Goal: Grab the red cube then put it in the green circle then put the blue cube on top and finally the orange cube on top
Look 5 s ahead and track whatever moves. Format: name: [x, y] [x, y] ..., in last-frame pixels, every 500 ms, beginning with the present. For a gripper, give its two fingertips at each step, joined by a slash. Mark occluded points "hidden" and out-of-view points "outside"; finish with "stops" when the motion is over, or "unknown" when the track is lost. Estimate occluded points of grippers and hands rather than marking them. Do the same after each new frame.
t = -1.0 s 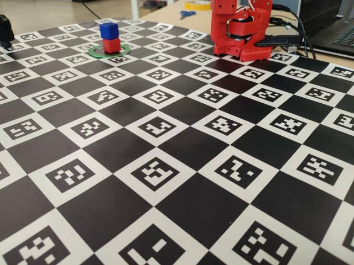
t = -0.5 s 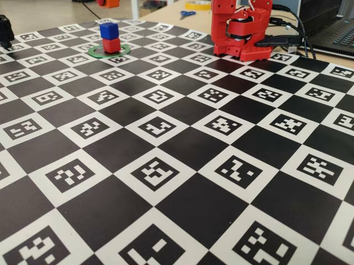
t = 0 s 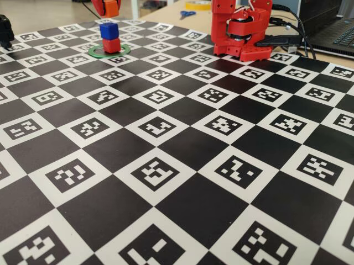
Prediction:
orange cube: [110, 8] [109, 11] [108, 13] [107, 15] stops
red robot gripper: [102, 15]/[117, 10] [101, 18]/[116, 13] [100, 21]/[116, 15] [100, 23]/[116, 17] [96, 22]/[115, 17] [91, 21]/[116, 16] [93, 19]/[118, 13] outside outside [163, 29]/[165, 30] [181, 50]/[183, 50]

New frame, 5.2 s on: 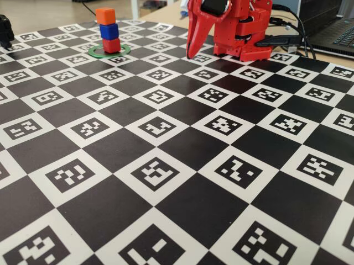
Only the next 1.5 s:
red robot gripper: [188, 59]/[190, 59] [188, 61]/[191, 61] [189, 63]/[192, 63] [189, 66]/[192, 66]

